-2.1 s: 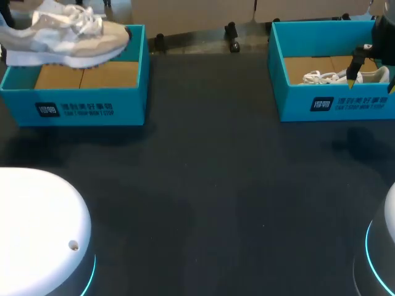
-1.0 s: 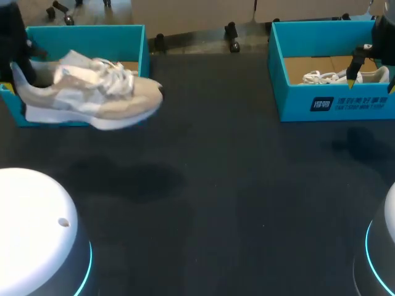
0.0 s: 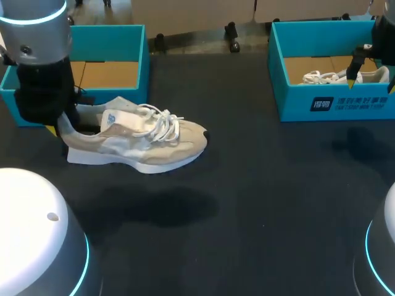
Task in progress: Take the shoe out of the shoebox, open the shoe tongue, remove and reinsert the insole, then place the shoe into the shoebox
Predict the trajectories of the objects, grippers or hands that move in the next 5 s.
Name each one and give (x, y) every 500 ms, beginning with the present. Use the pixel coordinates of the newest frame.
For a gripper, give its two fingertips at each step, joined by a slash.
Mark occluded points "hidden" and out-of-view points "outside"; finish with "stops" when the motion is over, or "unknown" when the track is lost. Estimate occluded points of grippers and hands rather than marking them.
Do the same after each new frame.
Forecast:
beige and white sneaker: (132, 137) (161, 163) (189, 184) (199, 184) (221, 193) (236, 202) (241, 205) stops
robot's left gripper: (69, 135)/(60, 134) (94, 159)/(85, 158) (126, 183)/(116, 182) (134, 181)/(125, 180) (159, 194)/(151, 194) (179, 203)/(171, 203) (185, 204)/(177, 204) (186, 203)/(179, 202) (187, 203)/(180, 202) (191, 204)/(176, 202) (205, 199)/(170, 196)

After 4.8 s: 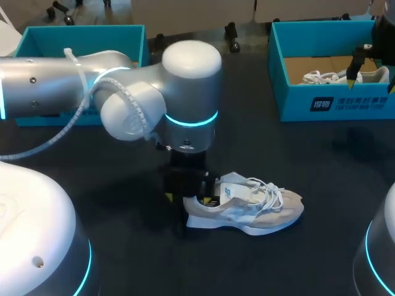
robot's left gripper: (202, 202)/(174, 199) (198, 193)/(160, 194) (182, 177)/(144, 191) (170, 174)/(137, 196) (168, 174)/(141, 200) (156, 171)/(141, 199) (146, 173)/(140, 202) (144, 174)/(138, 203) (147, 180)/(141, 209) (146, 187)/(141, 216) (147, 187)/(141, 215)

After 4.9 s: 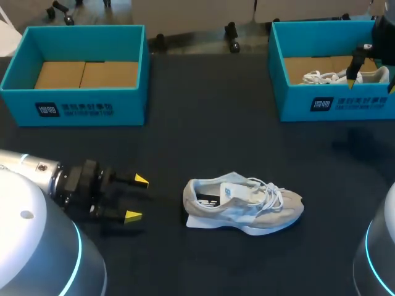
robot's left gripper: (147, 187)/(141, 215) (147, 186)/(142, 214) (148, 189)/(145, 218) (150, 189)/(149, 218) (162, 192)/(162, 221) (175, 190)/(176, 219) (185, 188)/(185, 216) (193, 189)/(192, 216) (198, 190)/(196, 218) (201, 188)/(200, 216) (204, 189)/(203, 217)

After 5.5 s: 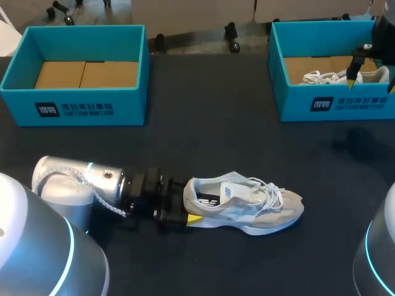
robot's right gripper: (351, 88)/(386, 92) (351, 88)/(386, 92) (351, 88)/(386, 92) (351, 88)/(386, 92) (348, 84)/(383, 90) (322, 88)/(358, 94) (305, 98)/(341, 104) (289, 104)/(325, 109) (252, 126)/(289, 132) (230, 138)/(266, 145) (225, 140)/(261, 147)

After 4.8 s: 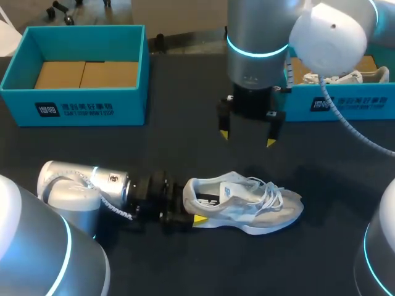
robot's right gripper: (229, 137)/(265, 144) (214, 147)/(250, 152) (202, 165)/(238, 166) (200, 180)/(236, 177) (207, 183)/(242, 177) (208, 190)/(242, 182) (214, 196)/(246, 186) (221, 200)/(253, 189) (229, 198)/(261, 187) (231, 194)/(264, 185) (229, 196)/(256, 190)

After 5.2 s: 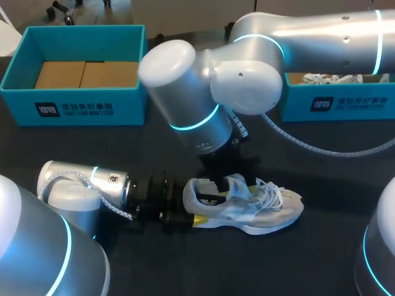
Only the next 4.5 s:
robot's right gripper: (234, 195)/(251, 192) (243, 191)/(253, 190) (254, 187)/(256, 187) (273, 186)/(275, 187) (283, 187)/(284, 188) (282, 191)/(283, 191) (284, 194)/(284, 194) (280, 189)/(293, 197) (253, 161)/(286, 171) (246, 154)/(253, 153)

